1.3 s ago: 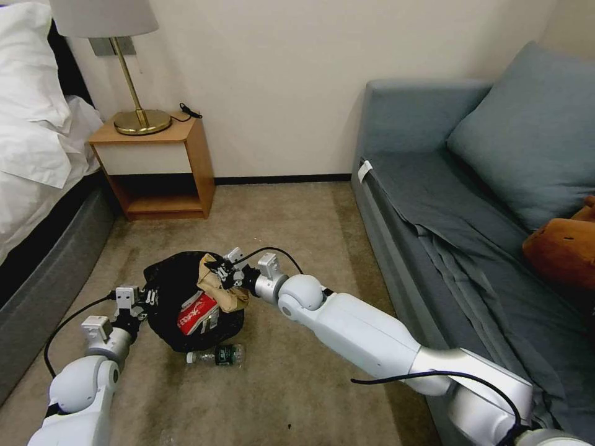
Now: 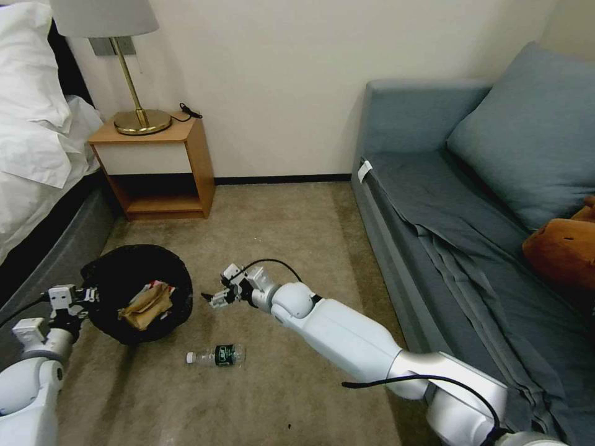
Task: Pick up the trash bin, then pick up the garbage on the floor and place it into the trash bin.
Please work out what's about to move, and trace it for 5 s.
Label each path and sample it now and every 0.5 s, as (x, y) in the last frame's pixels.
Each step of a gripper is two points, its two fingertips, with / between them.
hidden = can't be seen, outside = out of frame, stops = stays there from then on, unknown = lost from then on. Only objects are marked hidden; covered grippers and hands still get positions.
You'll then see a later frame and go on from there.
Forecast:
trash bin with black liner: (139, 295) (129, 305) (129, 309) (130, 310) (129, 305) (131, 302) (140, 300) (149, 298) (153, 296) (156, 294) (152, 288)
crumpled brown paper bag: (147, 307) (138, 317) (137, 321) (138, 321) (138, 317) (140, 314) (148, 312) (156, 311) (160, 310) (160, 309) (160, 305)
clear plastic bottle with green label: (217, 356) (217, 356) (217, 356) (217, 356) (217, 355) (228, 331) (210, 282) (179, 254) (166, 268) (166, 291) (167, 290)
red and white carton: (156, 293) (146, 302) (146, 305) (148, 306) (149, 302) (149, 299) (156, 298) (163, 298) (167, 298) (170, 294) hidden
robot's left gripper: (95, 278)/(97, 278) (85, 289)/(87, 289) (88, 295)/(90, 295) (91, 290)/(92, 290) (88, 287)/(90, 287) (90, 283)/(92, 283) (101, 283)/(103, 283) (114, 279)/(115, 278) (117, 278)/(118, 278) (117, 276)/(119, 276) (112, 277)/(113, 276)
robot's right gripper: (227, 271)/(203, 296) (226, 306)/(206, 334) (226, 339)/(211, 369) (234, 341)/(220, 368) (229, 356)/(225, 365) (238, 334)/(237, 335) (244, 281)/(243, 282) (165, 260)/(164, 262) (173, 277)/(172, 278) (181, 277)/(169, 292) (176, 257)/(149, 288)

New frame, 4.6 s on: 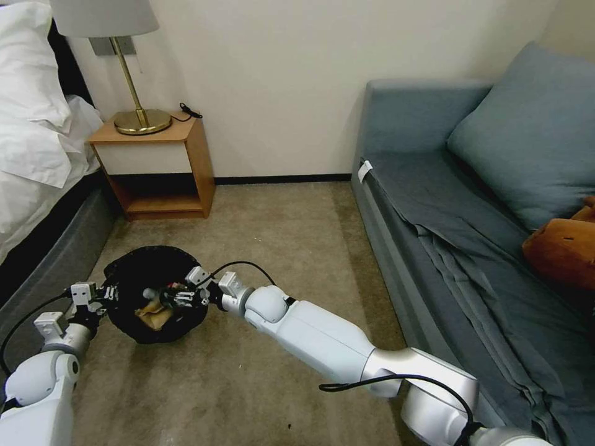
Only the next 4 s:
trash bin with black liner: (156, 294) (150, 286) (138, 275) (136, 285) stops
crumpled brown paper bag: (160, 308) (159, 301) (156, 280) (152, 287) (152, 288) (152, 287) (152, 287) (152, 287) hidden
clear plastic bottle with green label: (168, 296) (163, 291) (139, 297) (134, 303) hidden hidden hidden hidden hidden
robot's left gripper: (117, 277)/(118, 277) (109, 276)/(111, 276) (95, 283)/(96, 282) (88, 288)/(89, 287) (91, 296)/(99, 287) (60, 297)/(95, 280) (59, 278)/(102, 269) (107, 258)/(145, 257) (144, 259)/(179, 260)
robot's right gripper: (180, 273)/(165, 291) (177, 255)/(150, 285) (190, 257)/(164, 286) (197, 260)/(170, 288) (200, 267)/(174, 296) (203, 266)/(177, 292) (229, 255)/(200, 273) (263, 244)/(235, 253) (297, 247)/(269, 251)

